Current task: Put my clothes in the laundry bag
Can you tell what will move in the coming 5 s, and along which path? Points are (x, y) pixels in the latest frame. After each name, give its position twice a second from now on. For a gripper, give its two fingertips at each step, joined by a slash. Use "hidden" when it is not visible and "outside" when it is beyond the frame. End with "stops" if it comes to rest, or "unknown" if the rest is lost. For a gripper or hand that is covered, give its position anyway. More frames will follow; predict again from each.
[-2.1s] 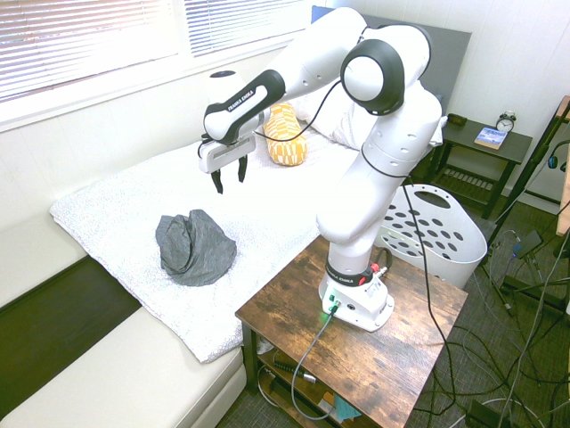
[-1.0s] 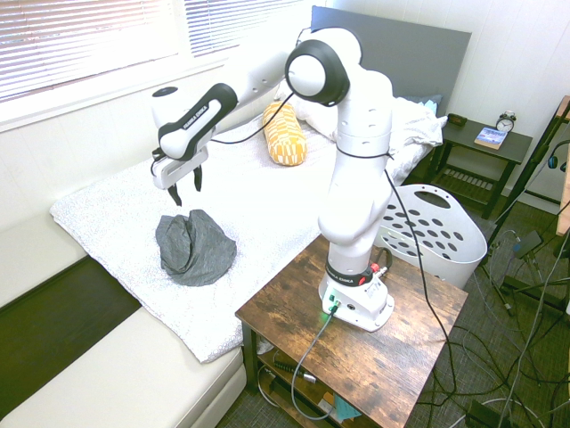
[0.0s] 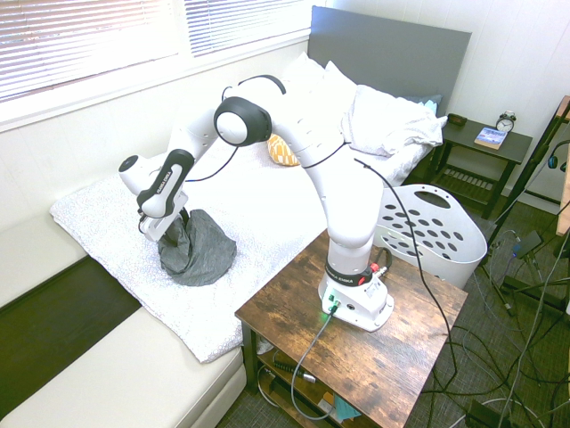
dark gray shirt: (196, 248) (198, 249) (198, 248) (198, 247) (214, 215) (239, 168) (291, 151) (347, 166) (387, 184) (387, 198) (385, 212)
robot gripper: (175, 245)/(190, 226) (178, 249)/(191, 232) (180, 242)/(189, 230) (181, 231)/(187, 224) (201, 181)/(204, 175) (230, 111)/(232, 105) (292, 70)/(294, 64) (357, 92)/(359, 86) (406, 122)/(407, 116) (408, 148)/(410, 142) (410, 172)/(412, 165)

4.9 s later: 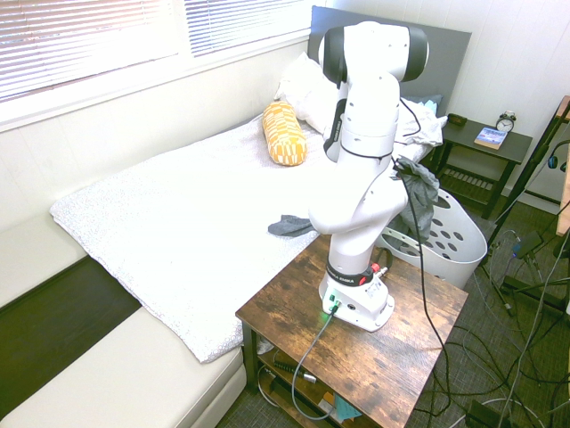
dark gray shirt: (387, 210) (369, 225) (351, 241) (351, 241) (351, 241) (351, 241) (351, 241) (356, 230) (365, 211) (380, 196) (407, 197)
robot gripper: (411, 171)/(412, 165) (406, 179)/(411, 169) (402, 187)/(410, 172) (359, 198)/(362, 179) (336, 220)/(340, 198) (330, 230)/(334, 212) (331, 226)/(334, 217) (344, 199)/(345, 194) (363, 159)/(364, 154) (388, 128)/(389, 124) (421, 141)/(422, 136)

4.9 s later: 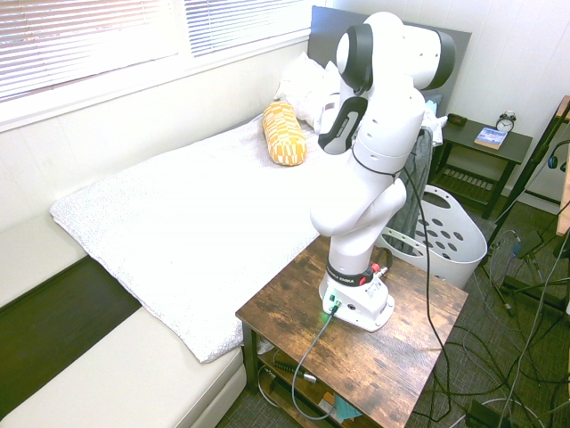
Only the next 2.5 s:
dark gray shirt: (406, 193) (410, 206) (405, 213) hidden hidden hidden
robot gripper: (421, 135)/(422, 130) (420, 157)/(421, 152) (414, 167)/(418, 159) (376, 164)/(384, 154) (338, 161)/(350, 148) (302, 158)/(318, 144)

